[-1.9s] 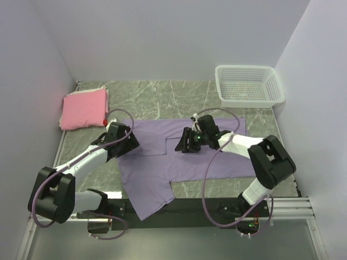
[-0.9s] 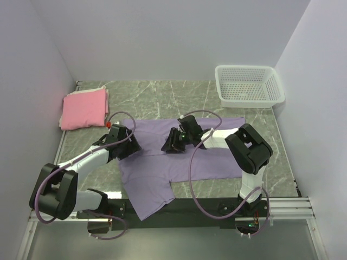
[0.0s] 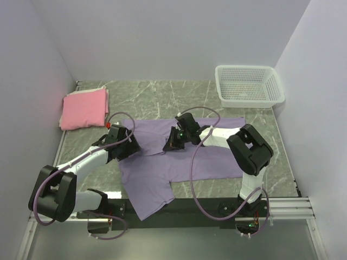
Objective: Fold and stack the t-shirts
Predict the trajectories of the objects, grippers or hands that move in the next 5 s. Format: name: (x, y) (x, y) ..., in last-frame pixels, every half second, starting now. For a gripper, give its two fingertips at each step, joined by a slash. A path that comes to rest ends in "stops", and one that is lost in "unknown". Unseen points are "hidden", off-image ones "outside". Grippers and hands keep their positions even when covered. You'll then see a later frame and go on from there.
robot's left gripper: (129, 155)/(141, 149) (131, 156)/(139, 152) (134, 156)/(137, 155) (134, 160)/(135, 160) (122, 150)/(134, 143) (129, 132)/(133, 130) (125, 132)/(130, 129) (124, 132)/(132, 128) (124, 132)/(131, 128) stops
robot's right gripper: (163, 150)/(163, 150) (163, 148)/(163, 148) (165, 147)/(165, 147) (168, 149)/(168, 149) (192, 132)/(199, 134) (234, 128)/(240, 133) (240, 128)/(244, 133) (241, 117)/(245, 120) (239, 116)/(242, 118) (243, 115)/(243, 115) (251, 112)/(252, 113)

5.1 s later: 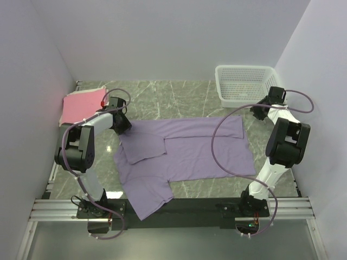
robot's left gripper: (124, 133)/(129, 129) (124, 133)/(130, 128) (124, 131)/(131, 126) (125, 124)/(135, 118) (108, 130)/(122, 119) (113, 171)/(124, 162) (116, 178)/(124, 171) (114, 173)/(123, 164) (110, 177)/(118, 169) (113, 179)/(120, 172) (118, 174)/(118, 174)
robot's right gripper: (251, 111)/(253, 114) (239, 125)/(243, 129) (239, 131)/(242, 134) (244, 127)/(247, 130) (234, 124)/(242, 130) (229, 148)/(238, 154) (229, 152)/(238, 158) (229, 160)/(238, 165) (230, 158)/(238, 163) (235, 160)/(242, 166) (241, 168)/(247, 173)

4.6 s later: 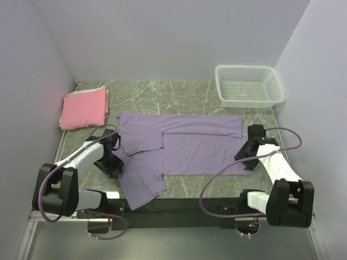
purple t-shirt: (173, 151) (173, 151) (173, 151) (173, 151) (173, 150) (172, 145) (173, 141) stops
robot's left gripper: (115, 178)/(120, 172) (118, 174)/(118, 174) (118, 174)/(118, 174) (118, 174)/(118, 174) (115, 170)/(115, 170) (114, 159)/(114, 159) (115, 148)/(115, 148) (117, 144)/(117, 144) (107, 142)/(119, 131) (113, 173)/(127, 162) (119, 177)/(131, 167)
robot's right gripper: (237, 163)/(244, 168) (243, 170)/(249, 175) (244, 171)/(248, 175) (244, 172)/(244, 172) (246, 164)/(246, 164) (248, 152)/(248, 152) (246, 146)/(246, 146) (244, 145)/(244, 145) (237, 133)/(245, 139) (187, 150)/(194, 152) (158, 167)/(165, 167)

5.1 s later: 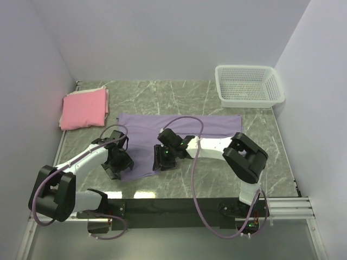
purple t-shirt: (173, 139) (174, 139) (178, 136) stops
robot's left gripper: (119, 178)/(131, 169) (124, 176)/(124, 175) (130, 137)/(130, 137) (135, 123)/(135, 123) (137, 116)/(137, 116) (138, 115)/(138, 115) (138, 117)/(138, 117) (127, 120)/(141, 113) (126, 135)/(130, 133) (124, 142)/(126, 142) (124, 143)/(126, 142)
robot's right gripper: (154, 169)/(161, 169) (156, 172)/(156, 172) (156, 157)/(156, 157) (160, 142)/(160, 142) (164, 135)/(164, 135) (166, 133)/(166, 133) (168, 131)/(168, 131) (170, 126)/(175, 128) (162, 129)/(167, 127) (159, 128)/(163, 124) (163, 131)/(164, 130)

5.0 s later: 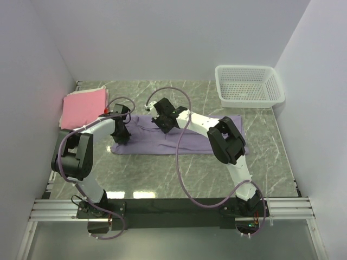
robot's left gripper: (124, 143)/(126, 142) (124, 143)/(126, 143) (122, 144)/(127, 142) (118, 145)/(126, 140) (117, 150)/(125, 145) (116, 147)/(124, 143) (115, 148)/(124, 144) (116, 147)/(124, 143) (112, 146)/(123, 140) (112, 149)/(120, 144) (112, 150)/(116, 147)
robot's right gripper: (163, 130)/(164, 130) (171, 121)/(172, 121) (174, 122)/(176, 121) (177, 147)/(181, 145) (182, 147)/(186, 144) (186, 146)/(186, 146) (187, 134)/(190, 132) (209, 130)/(215, 128) (237, 148)/(244, 153) (242, 150)/(248, 158) (243, 153)/(243, 153)

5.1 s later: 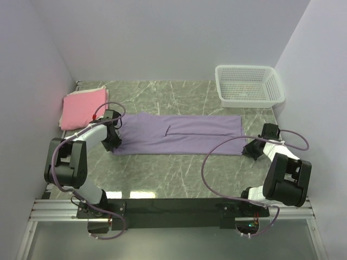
purple t-shirt: (179, 134) (180, 136) (180, 136) (180, 136) (183, 138) (173, 148) (167, 149) (163, 148) (163, 148) (162, 144) (155, 136)
robot's left gripper: (111, 150)/(116, 147) (108, 151)/(116, 146) (101, 149)/(115, 140) (119, 145)/(130, 138) (125, 142)/(136, 135) (127, 118)/(139, 114) (129, 106)/(143, 103) (128, 100)/(142, 95) (141, 125)/(154, 120) (141, 121)/(154, 116) (137, 110)/(151, 105)
robot's right gripper: (243, 153)/(243, 153) (245, 155)/(247, 157) (237, 138)/(243, 143) (203, 143)/(211, 144) (199, 154)/(206, 154) (169, 175)/(175, 171) (143, 174)/(149, 170) (170, 172)/(176, 169) (181, 178)/(187, 175) (181, 178)/(187, 175) (177, 173)/(183, 171)

